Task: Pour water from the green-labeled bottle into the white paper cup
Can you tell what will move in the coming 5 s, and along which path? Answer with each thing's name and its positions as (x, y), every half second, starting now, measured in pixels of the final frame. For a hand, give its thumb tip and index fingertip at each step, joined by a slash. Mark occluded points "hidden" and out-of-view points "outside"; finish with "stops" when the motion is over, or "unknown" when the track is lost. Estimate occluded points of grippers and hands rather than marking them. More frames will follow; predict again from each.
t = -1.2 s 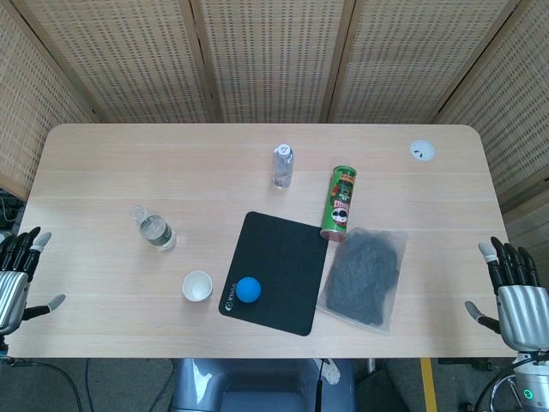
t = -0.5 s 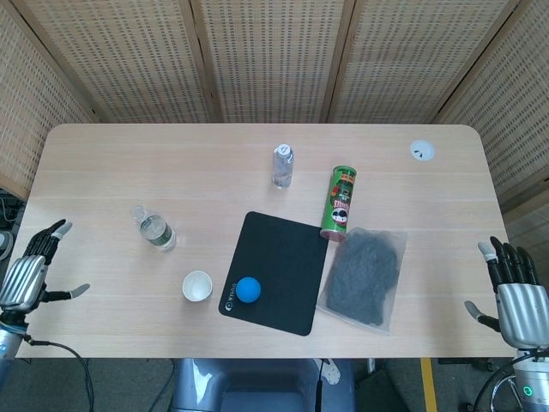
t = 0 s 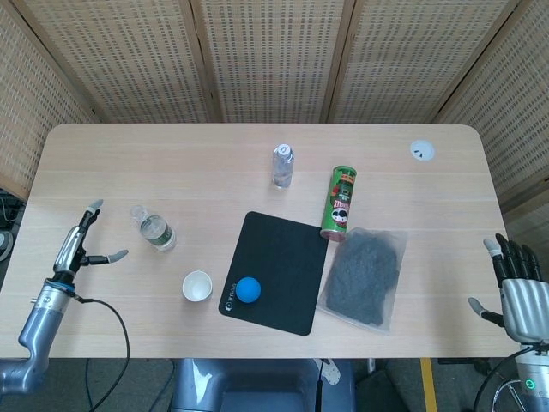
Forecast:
green-labeled clear water bottle: (156, 230) (156, 230) (156, 230) (161, 227) (155, 221) (141, 231) (130, 251) (141, 253) (151, 250) (153, 248) (153, 246)
left robot hand: (127, 251)/(101, 201) (157, 239)/(136, 191) (174, 232)/(154, 187) (176, 230)/(169, 198) (167, 227)/(169, 208) (151, 241)/(155, 220) (138, 264)/(143, 238) (149, 265)/(157, 240) (162, 266)/(173, 244) (165, 267)/(177, 245) (165, 266)/(179, 244)
right robot hand: (470, 299)/(486, 240) (474, 297)/(490, 239) (475, 296)/(492, 238) (477, 296)/(494, 237) (476, 296)/(493, 237) (474, 297)/(491, 239) (473, 298)/(490, 239) (475, 299)/(492, 239) (477, 299)/(495, 239) (478, 299)/(498, 239) (479, 299)/(500, 239)

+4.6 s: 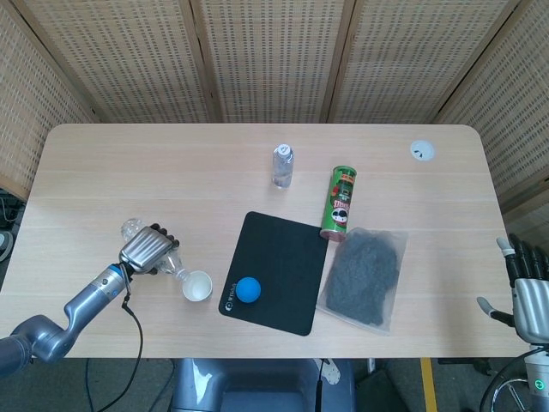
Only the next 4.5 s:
green-labeled clear water bottle: (153, 248) (154, 245) (154, 244) (153, 244) (158, 242) (154, 223) (163, 223) (170, 232) (173, 236) (173, 236)
left robot hand: (165, 267)/(178, 245) (166, 265)/(179, 244) (167, 263)/(181, 243) (166, 263)/(179, 242) (168, 257)/(175, 233) (167, 231)/(169, 215) (175, 229)/(177, 213) (183, 236)/(184, 216) (188, 241)/(175, 200) (172, 249)/(159, 197)

